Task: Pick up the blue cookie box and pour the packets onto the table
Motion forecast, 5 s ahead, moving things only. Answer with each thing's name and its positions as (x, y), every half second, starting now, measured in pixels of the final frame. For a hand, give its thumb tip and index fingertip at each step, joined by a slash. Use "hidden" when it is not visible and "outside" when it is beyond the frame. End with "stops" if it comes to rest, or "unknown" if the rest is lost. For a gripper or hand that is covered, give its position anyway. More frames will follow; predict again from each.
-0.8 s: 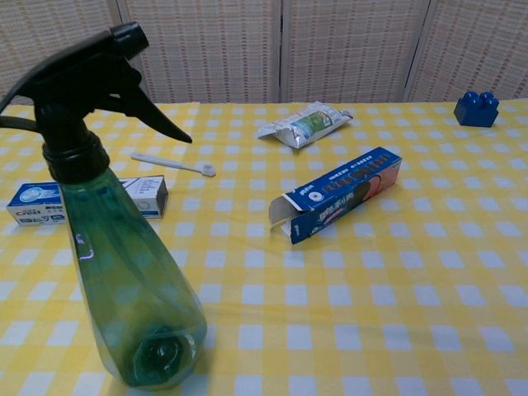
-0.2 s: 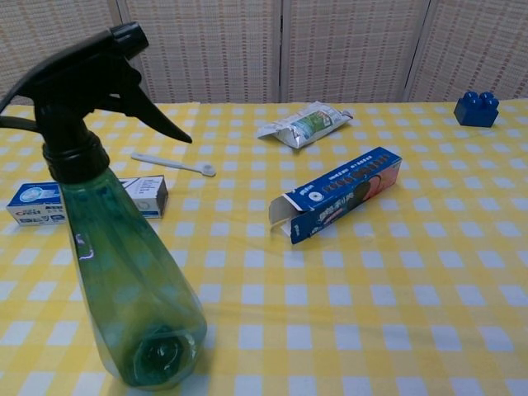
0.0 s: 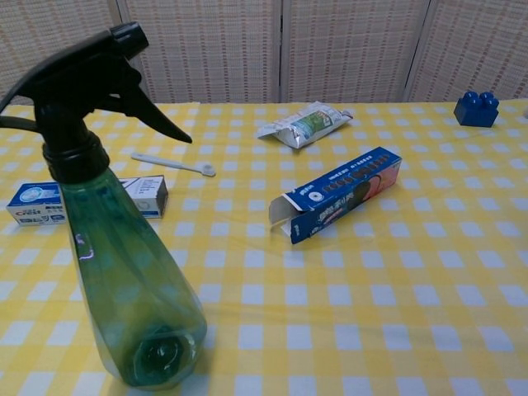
blue cookie box: (341, 195) (341, 195) (341, 195) (340, 195) (343, 194) (358, 171) (387, 145) (412, 86) (436, 86) (456, 100) (463, 101)
blue cookie packet: hidden hidden hidden hidden hidden hidden (347, 216) (337, 207) stops
right robot hand: (526, 151)/(524, 115) (468, 158)/(425, 120) (419, 171)/(381, 131) (388, 182)/(356, 147) (389, 183)/(365, 153) (403, 151)/(379, 121) (425, 109)/(393, 83) (453, 53)/(422, 27) (478, 50)/(445, 26) (499, 60)/(463, 37) (510, 61)/(470, 38)

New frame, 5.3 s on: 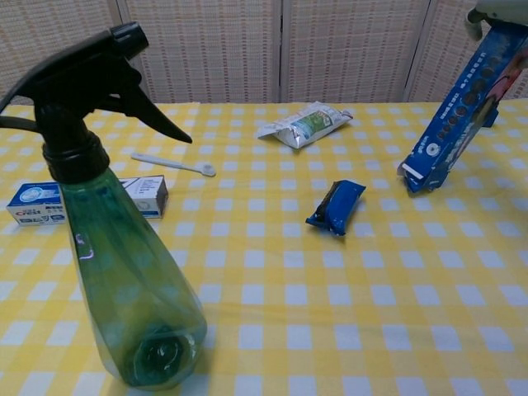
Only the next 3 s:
blue cookie box: (469, 105) (441, 57) (407, 64) (328, 87) (329, 130) (367, 173) (367, 175)
blue cookie packet: (430, 167) (389, 150) (372, 152) stops
right robot hand: (518, 63)/(476, 40) (495, 12)/(470, 0) (434, 12)/(414, 0) (361, 41)/(348, 0) (367, 80)/(357, 23) (443, 94)/(430, 8) (516, 106)/(492, 32)

